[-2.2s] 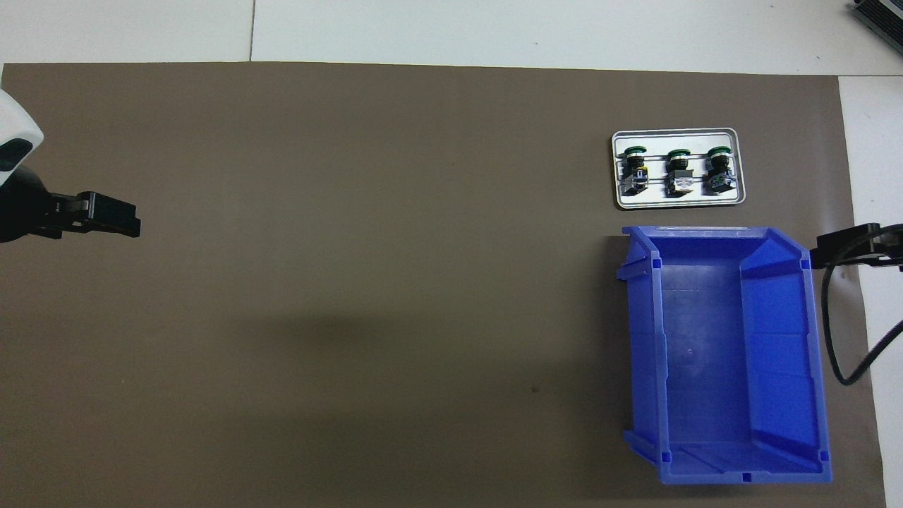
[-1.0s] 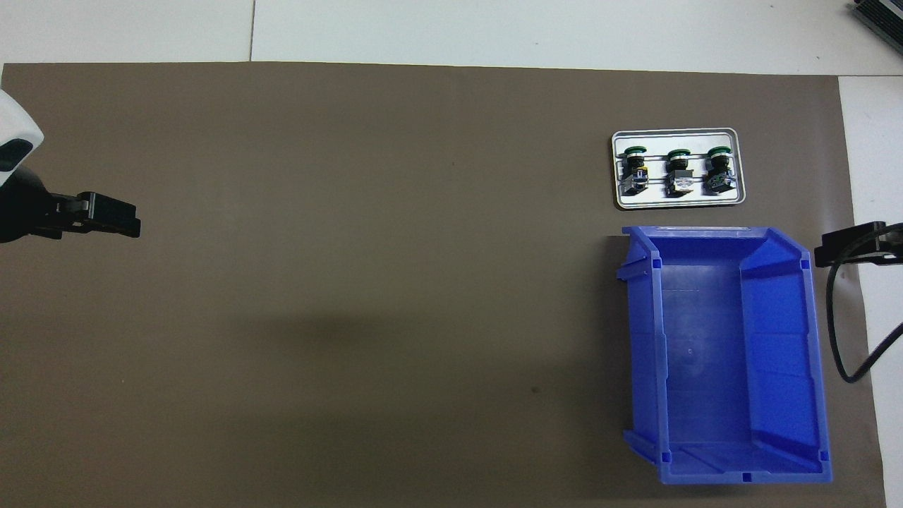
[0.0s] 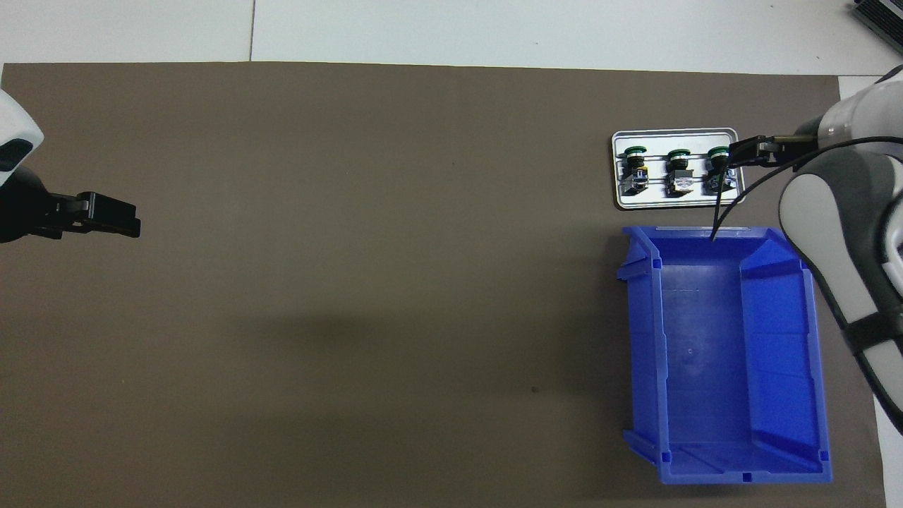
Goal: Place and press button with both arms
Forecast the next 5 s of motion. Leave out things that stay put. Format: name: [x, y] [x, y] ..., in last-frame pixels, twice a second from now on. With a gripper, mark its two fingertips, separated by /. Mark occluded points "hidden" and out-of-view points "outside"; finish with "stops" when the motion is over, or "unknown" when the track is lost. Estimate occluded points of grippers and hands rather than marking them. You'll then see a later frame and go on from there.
green push button: [679, 172] [679, 172] [679, 172] [679, 172] [685, 164] [669, 141] [549, 158] [468, 208] [388, 258] [365, 282] [365, 285]
robot's right gripper: [797, 167]/[736, 164] [728, 158]/[678, 155] [710, 167]/[662, 168] [692, 171]/[664, 173] [701, 152]/[679, 151] [704, 137]/[680, 128] [567, 174]/[551, 152] [428, 250]/[422, 224] [372, 283]/[369, 260] [367, 295]/[364, 271] [372, 311]/[363, 263]

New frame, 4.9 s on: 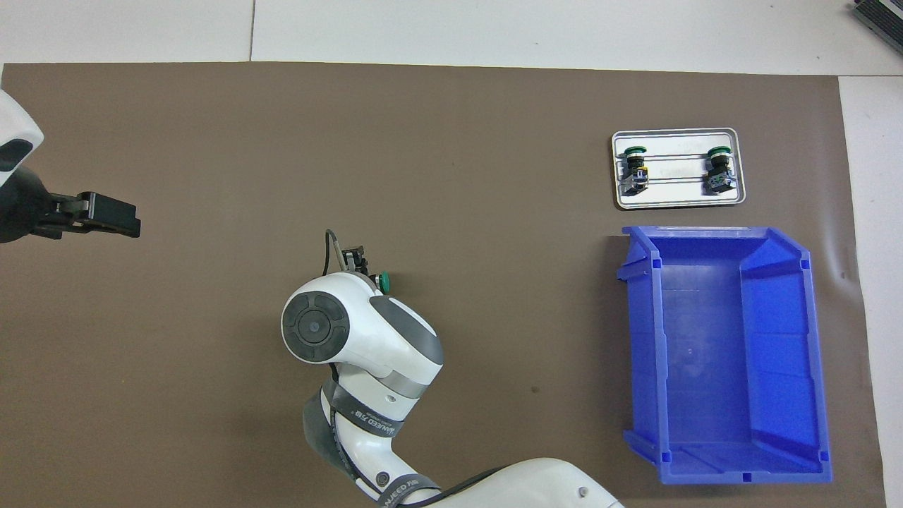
robot's left gripper: [130, 227]/[55, 229] [130, 227]/[55, 229] [170, 230]/[96, 226] [267, 263]/[216, 219] [330, 312]/[303, 255] [360, 300]/[341, 247] [377, 298]/[360, 250] [385, 318]/[371, 271] [387, 320]/[373, 275] [385, 309]/[378, 283] [381, 293]/[378, 282]
robot's right gripper: [370, 312]/[363, 266] [464, 252]/[443, 196] [613, 193]/[576, 140] [779, 185]/[720, 145] [878, 222]/[801, 196] outside/[831, 223] [891, 245]/[808, 235] stops

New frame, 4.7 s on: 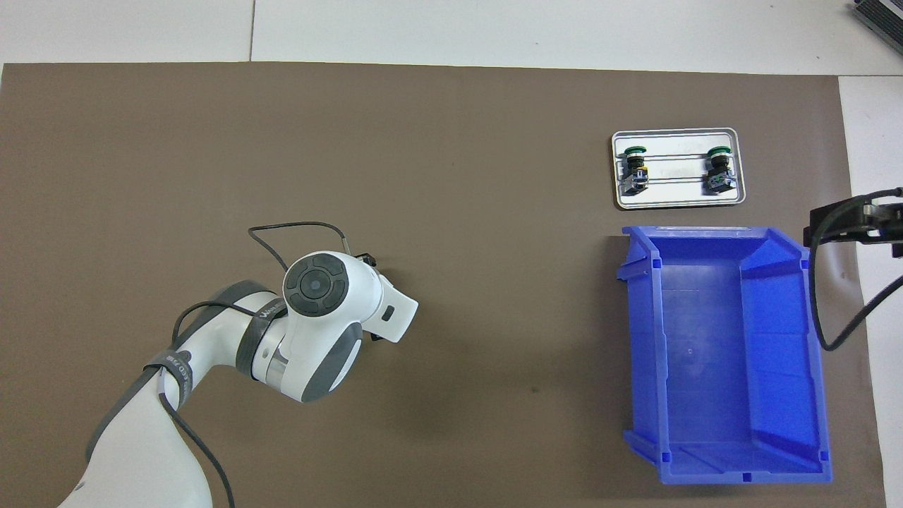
robot's left gripper: [382, 303]/[378, 286] [380, 280]/[377, 269] [363, 260]/[361, 253] [386, 266]/[383, 258] [390, 264]/[387, 256] [393, 274]/[389, 264] [393, 292]/[380, 252] [404, 263]/[378, 220] [405, 248]/[374, 217] [400, 251]/[367, 226] [366, 250]/[351, 245]

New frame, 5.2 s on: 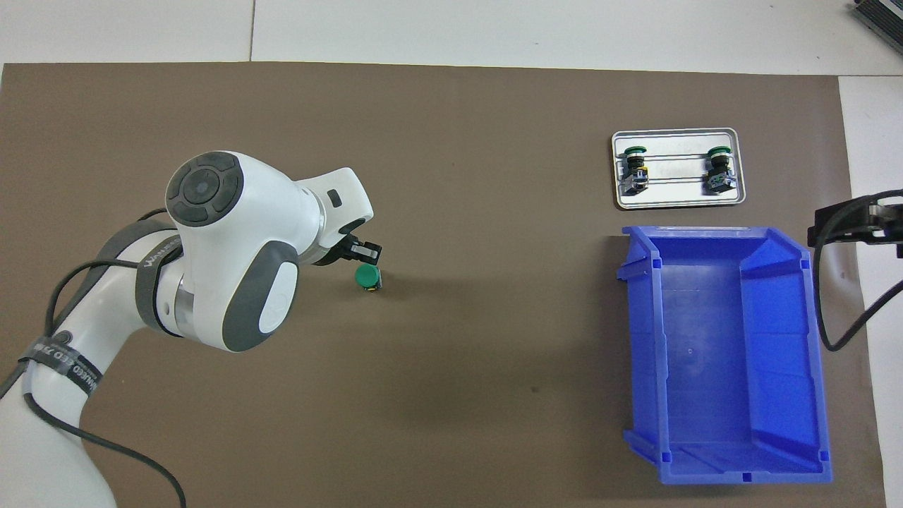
robot's left gripper: [364, 252]/[353, 249] [369, 270]/[365, 269] [371, 273]/[368, 272] [371, 270]/[365, 268] [337, 241]/[327, 238] [184, 217]/[170, 214] [100, 213]/[62, 209] [123, 191]/[49, 184] [127, 193]/[56, 189] [102, 225]/[24, 220] [83, 254]/[3, 251]
robot's right gripper: [898, 249]/[815, 238] [898, 249]/[815, 238] [898, 249]/[815, 238] [898, 249]/[815, 239] [898, 249]/[815, 239] [897, 249]/[814, 239] [889, 245]/[806, 235] [702, 227]/[628, 217] [477, 245]/[418, 230] [405, 265]/[352, 253] [395, 259]/[344, 249]

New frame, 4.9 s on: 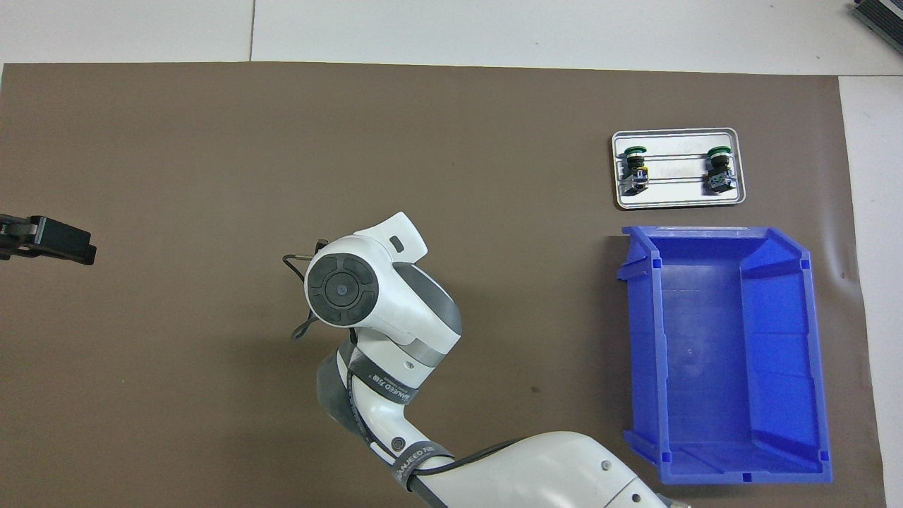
green push button: hidden hidden hidden hidden hidden hidden [672, 158] [712, 172] [710, 181] [720, 238] [720, 299]
robot's left gripper: [84, 254]/[3, 250] [98, 241]/[21, 238] [104, 235]/[27, 231] [108, 235]/[31, 229] [91, 213]/[10, 206] [87, 173]/[5, 165] [110, 155]/[33, 146] [104, 175]/[26, 167] [103, 179]/[25, 170] [94, 178]/[15, 176] [85, 191]/[4, 191]
robot's right gripper: [395, 259]/[344, 248] [396, 266]/[355, 258] [383, 271]/[353, 266] [377, 270]/[360, 267] [406, 230]/[387, 226] [569, 155]/[547, 151] [692, 139]/[671, 139] [719, 150]/[700, 150] [723, 177]/[704, 177] [734, 261]/[715, 261] [718, 288]/[700, 288]

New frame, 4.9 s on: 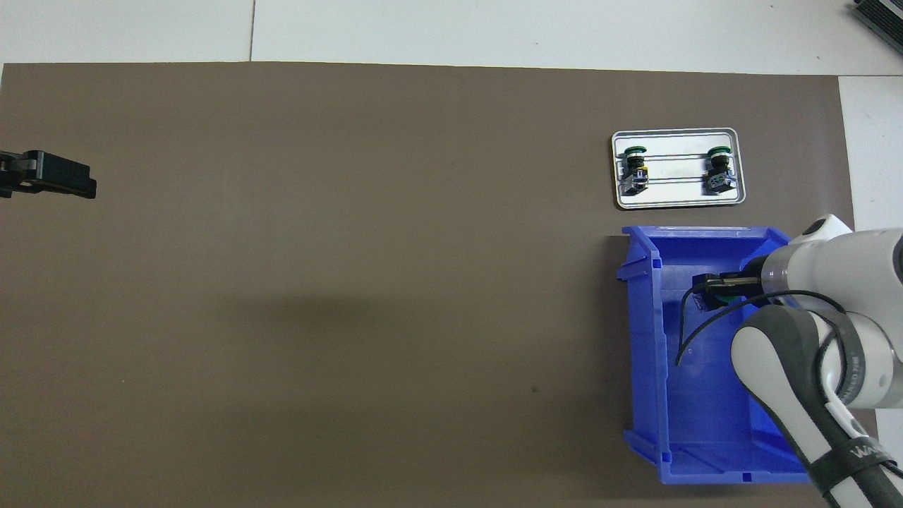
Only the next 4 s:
robot's left gripper: [84, 186]/[3, 186] [81, 209]/[1, 210] [71, 216]/outside stops
robot's right gripper: [722, 288]/[704, 287] [715, 293]/[695, 293] [749, 278]/[696, 275] [798, 244]/[737, 241] outside/[836, 233] [892, 263]/[813, 257] [864, 267]/[784, 267] [879, 262]/[798, 261] [879, 262]/[798, 261]

